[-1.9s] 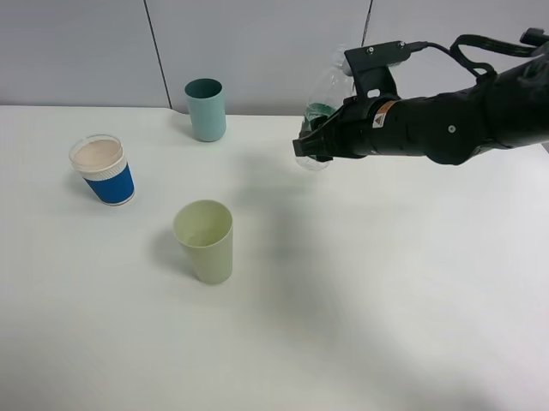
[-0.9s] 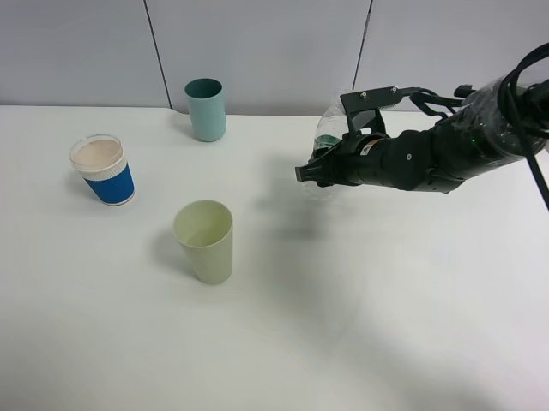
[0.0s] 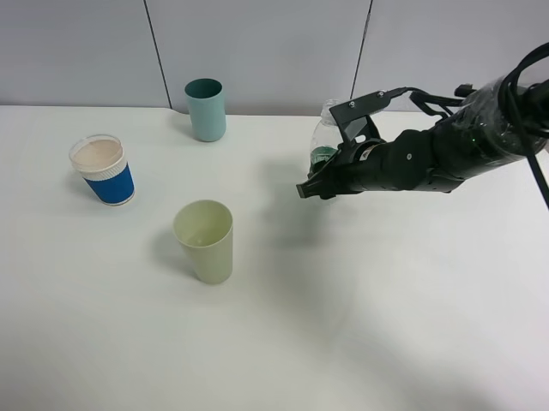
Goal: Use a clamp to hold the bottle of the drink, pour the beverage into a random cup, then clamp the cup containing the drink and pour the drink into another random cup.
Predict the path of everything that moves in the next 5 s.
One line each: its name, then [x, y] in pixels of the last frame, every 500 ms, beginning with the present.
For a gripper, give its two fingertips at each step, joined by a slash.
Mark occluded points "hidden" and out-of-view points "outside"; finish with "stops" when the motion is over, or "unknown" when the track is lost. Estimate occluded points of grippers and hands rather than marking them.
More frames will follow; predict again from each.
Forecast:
right gripper: [298, 190]/[316, 167] [307, 201]/[301, 172] [311, 160]/[302, 130] [343, 92]/[323, 55] [399, 52]/[375, 12] outside outside outside outside outside outside

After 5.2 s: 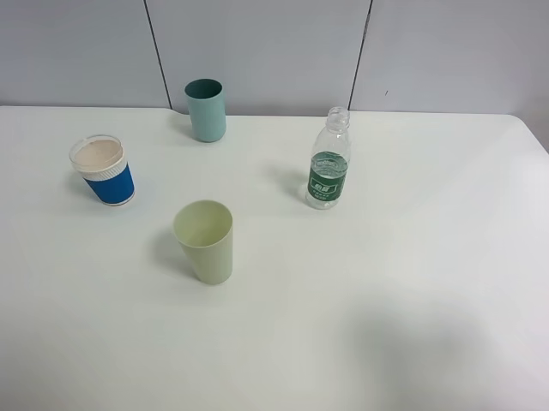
left gripper: outside outside outside outside outside outside outside [95, 289]/[48, 234] [153, 279]/[105, 224] [175, 261]/[124, 211] [181, 261]/[130, 209]

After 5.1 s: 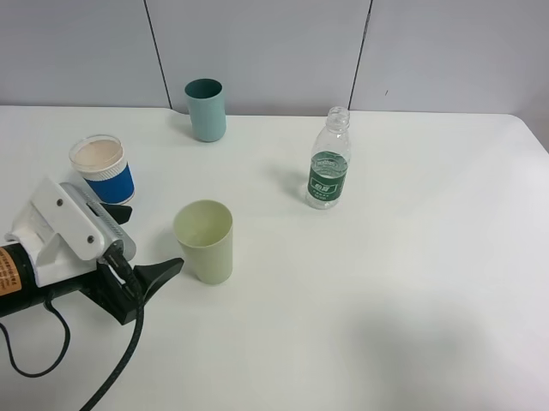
pale green plastic cup: [205, 241] [205, 241] [205, 241] [205, 241] [205, 241] [202, 229] [199, 216] [190, 195] [150, 160] [95, 145] [41, 138]
left gripper: [183, 260]/[131, 209] [206, 267]/[159, 215] [208, 283]/[164, 235] [224, 280]/[177, 232] [240, 276]/[190, 230] [237, 260]/[190, 221] [233, 245]/[189, 213] [226, 221]/[185, 198] [193, 181]/[156, 174] [143, 163]/[108, 162] [98, 166]/[66, 155]

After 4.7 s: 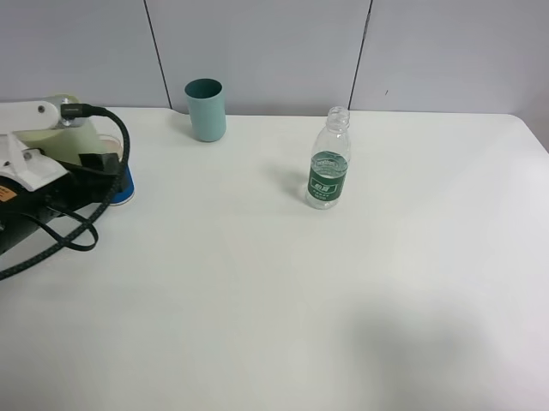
pale green plastic cup: [66, 142] [21, 134] hidden hidden [15, 127] [15, 121] [15, 111] [16, 110] [18, 116] [19, 124] [19, 124]
left gripper: [118, 159]/[83, 157] [83, 171]/[53, 153] [63, 174]/[33, 154] [51, 174]/[22, 155] [64, 170]/[39, 149] [69, 166]/[46, 143] [67, 162]/[46, 138] [68, 162]/[47, 138] [72, 169]/[49, 141] [70, 175]/[39, 139] [56, 161]/[20, 128]

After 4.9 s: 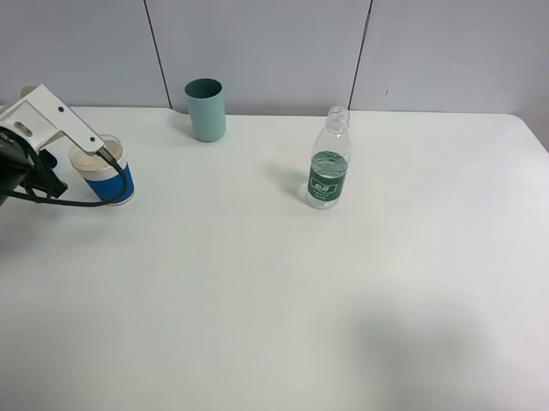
pale green plastic cup: [19, 124] [19, 120] [19, 117] [17, 109] [16, 103] [17, 99] [18, 94] [24, 92] [34, 88] [44, 83] [69, 73]
left gripper: [57, 161]/[21, 129] [51, 158]/[16, 122] [48, 157]/[12, 116] [42, 152]/[8, 109] [37, 149]/[4, 102] [33, 144]/[3, 94] [28, 137]/[2, 85] [24, 127]/[2, 76] [24, 115]/[8, 63] [24, 103]/[14, 50] [62, 103]/[29, 43]

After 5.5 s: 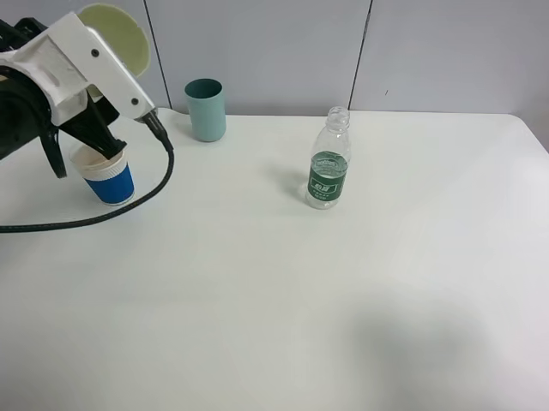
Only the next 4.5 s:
pale green plastic cup: [101, 59] [161, 82] [200, 104] [211, 131] [209, 155] [191, 163] [195, 176] [200, 180] [208, 190] [206, 190]
left gripper: [116, 106]/[50, 39] [192, 125]/[129, 84] [239, 144]/[178, 118] [247, 166]/[193, 142] [241, 181]/[197, 163] [222, 183]/[183, 170] [223, 195]/[185, 180] [227, 199]/[190, 182] [232, 210]/[196, 191] [237, 214]/[187, 184]

